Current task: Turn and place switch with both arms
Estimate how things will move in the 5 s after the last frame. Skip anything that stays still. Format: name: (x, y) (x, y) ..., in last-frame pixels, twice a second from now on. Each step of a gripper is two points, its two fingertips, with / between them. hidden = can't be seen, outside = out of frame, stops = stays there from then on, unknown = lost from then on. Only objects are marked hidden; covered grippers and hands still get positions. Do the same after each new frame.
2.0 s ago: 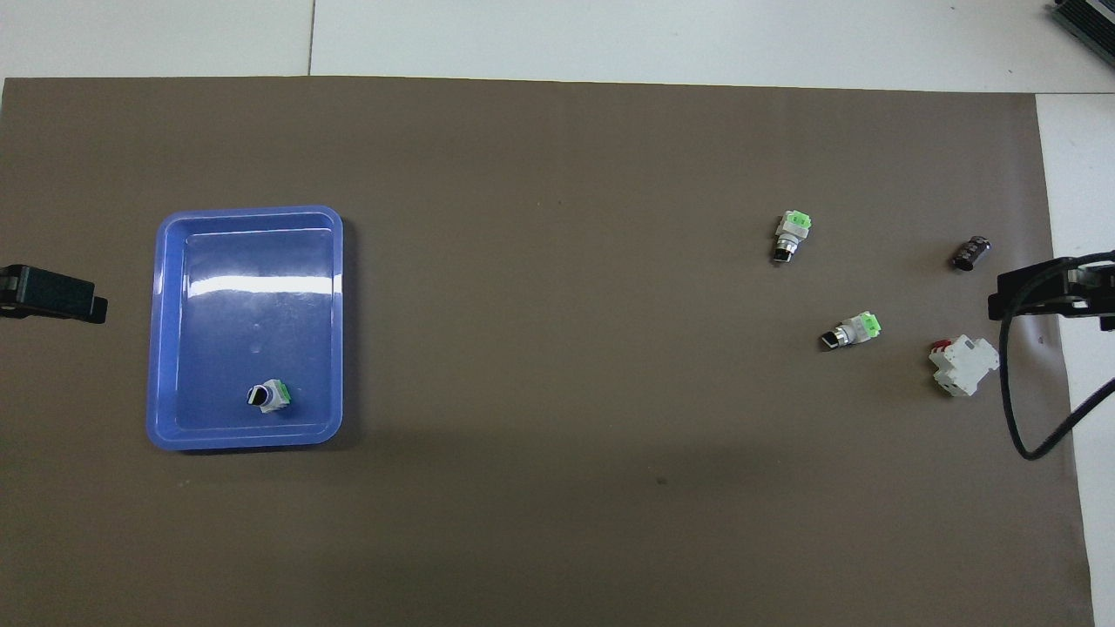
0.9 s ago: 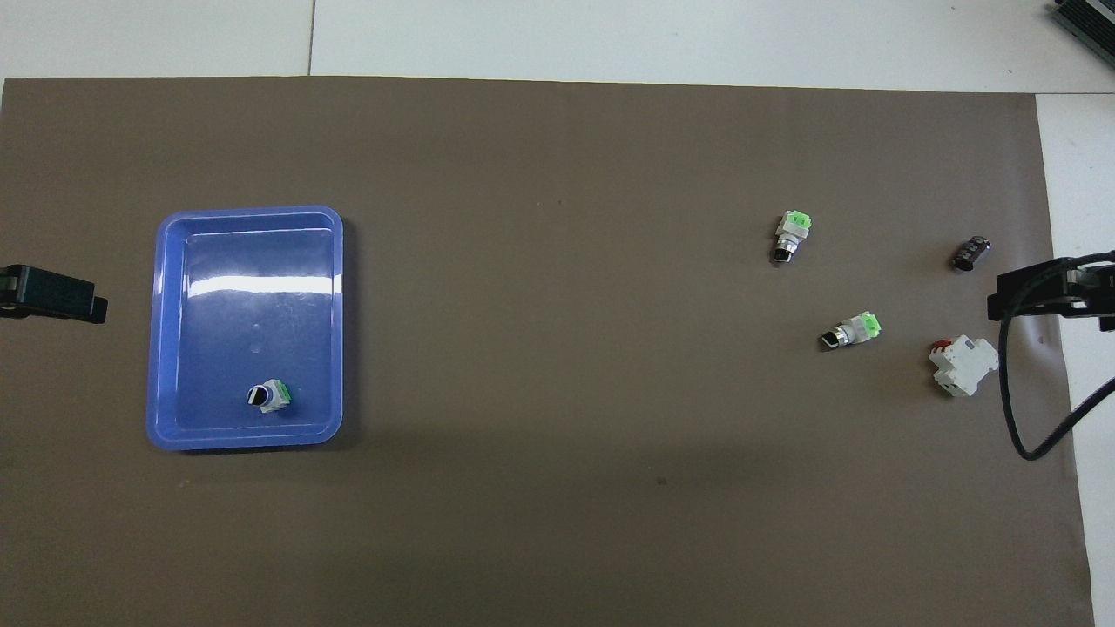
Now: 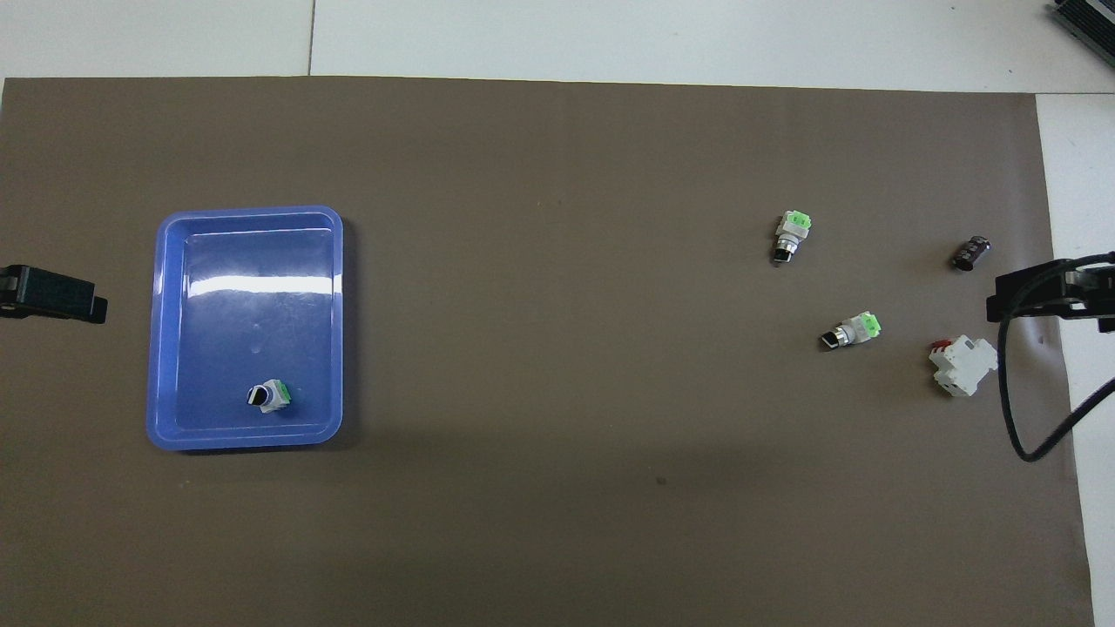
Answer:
white and green rotary switch: (852, 331) (852, 331) (852, 331) (852, 331) (852, 331) (852, 331) (852, 331) (854, 336) (857, 346) (817, 331) (711, 331)
robot's left gripper: (96, 309)/outside (96, 309)/outside (96, 309)/outside (96, 309)/outside (96, 309)/outside (96, 309)/outside (97, 309)/outside (100, 309)/(2, 306) (92, 308)/outside (93, 309)/outside (118, 317)/(25, 315)
robot's right gripper: (1099, 320)/(995, 310) (1100, 317)/(996, 307) (1093, 321)/(990, 311) (992, 289)/(904, 282) (921, 329)/(859, 288) (905, 362)/(869, 307) (870, 362)/(843, 307) (866, 365)/(841, 316) (855, 353)/(842, 331) (821, 343)/(807, 318) (706, 352)/(696, 321)

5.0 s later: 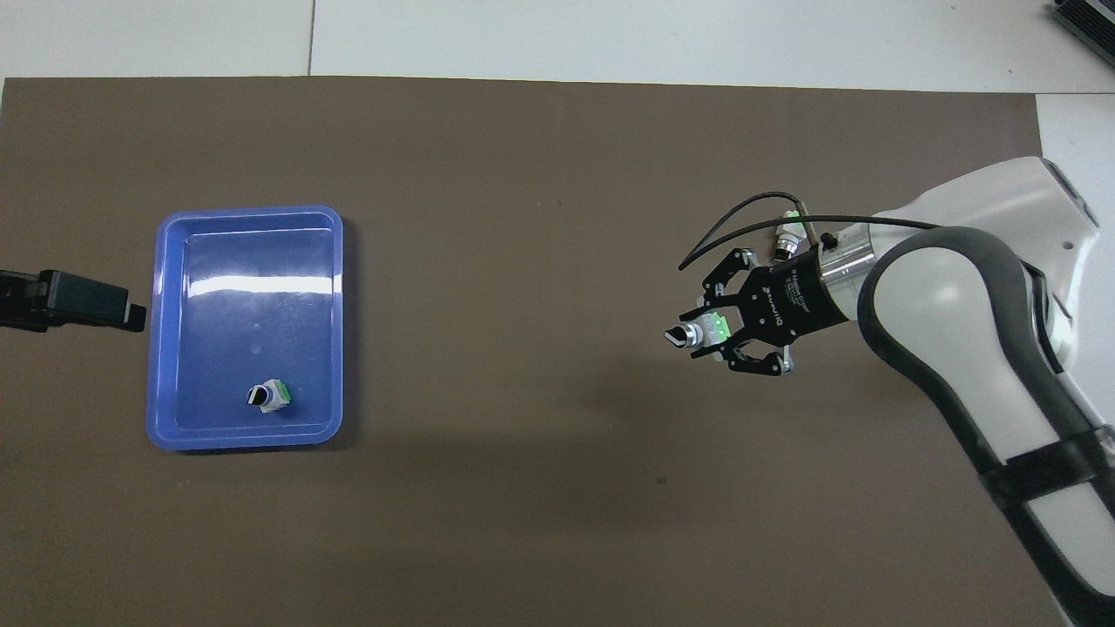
white and green rotary switch: (700, 331) (615, 324) (556, 323) (499, 336) stops
robot's left gripper: (130, 317)/(40, 317) (279, 312)/(220, 343) (403, 289)/(369, 333) (441, 286)/(413, 330) (453, 301)/(427, 340) (460, 312)/(437, 345) (459, 318)/(444, 339) (465, 318)/(451, 338) (461, 326)/(456, 333) stops
robot's right gripper: (696, 352)/(685, 321) (604, 350)/(598, 313) (512, 349)/(513, 311) (483, 362)/(483, 324) stops

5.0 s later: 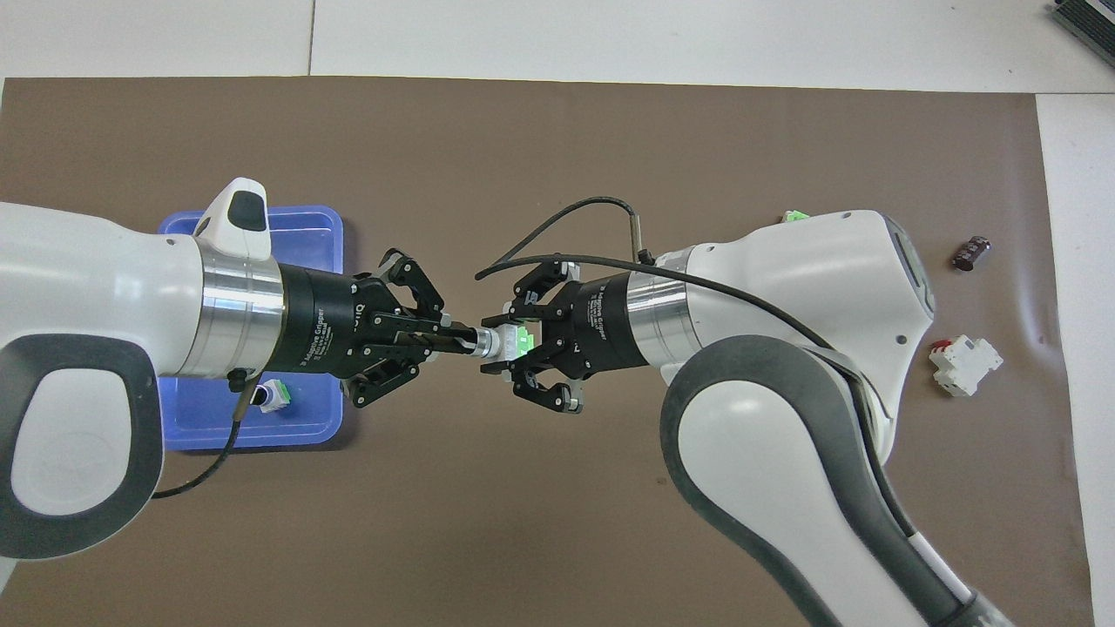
white and green rotary switch: (498, 343) (502, 338) (504, 333) (505, 326) (505, 322) (507, 316) (508, 314) (509, 313) (507, 310) (501, 314) (455, 325)
robot's left gripper: (458, 332)/(455, 342) (460, 328)/(459, 338) (460, 325)/(461, 334) (461, 318)/(463, 327) (461, 312)/(465, 320) (461, 308)/(466, 316) (463, 308)/(468, 315) (466, 307)/(470, 314) (467, 299)/(472, 306) (465, 306)/(470, 314) (425, 322)/(428, 329)
robot's right gripper: (485, 366)/(485, 328) (488, 361)/(489, 322) (489, 356)/(490, 317) (490, 349)/(492, 310) (490, 342)/(492, 304) (490, 338)/(493, 299) (491, 337)/(494, 299) (492, 339)/(495, 299) (489, 382)/(492, 293) (499, 387)/(498, 296) (537, 406)/(522, 312)

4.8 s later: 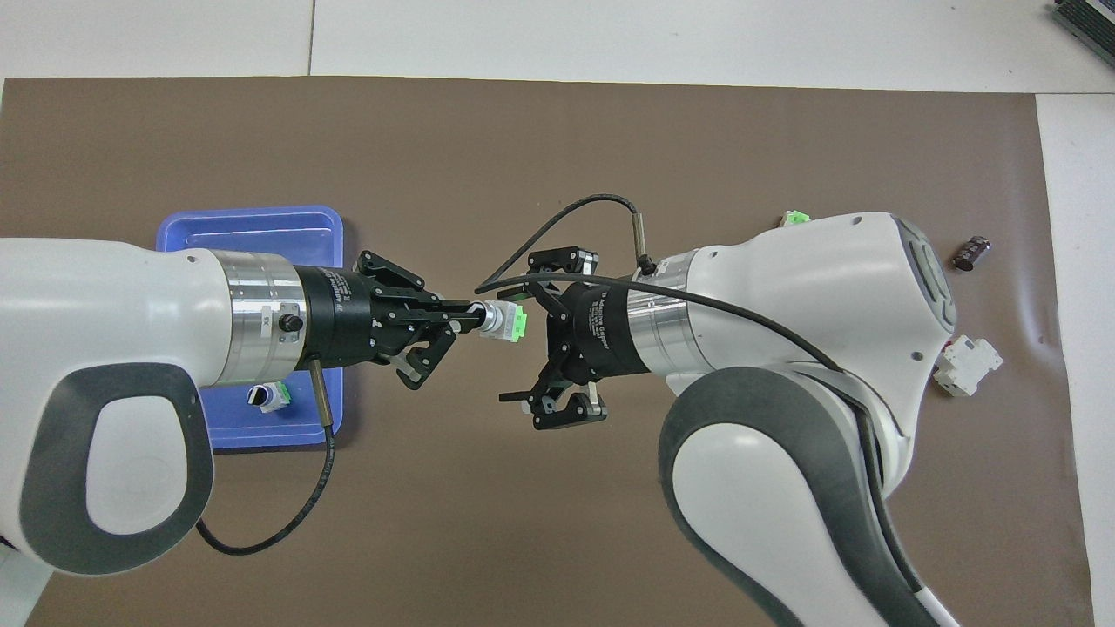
white and green rotary switch: (497, 320) (410, 330) (326, 340) (269, 347) (245, 344) (229, 341) stops
robot's left gripper: (455, 317)/(460, 324) (374, 318)/(377, 326) (286, 331)/(285, 339) (237, 342)/(233, 349) (223, 340)/(218, 345) (203, 336)/(197, 340) (210, 319)/(176, 334) (198, 268)/(127, 279) (134, 257)/(37, 253) (133, 243)/(32, 232) (128, 276)/(27, 266)
robot's right gripper: (510, 396)/(506, 303) (586, 398)/(552, 310) (719, 333)/(654, 276) (917, 283)/(836, 254) (1042, 297)/(945, 280) (1039, 303)/(940, 288) (1062, 296)/(962, 278) stops

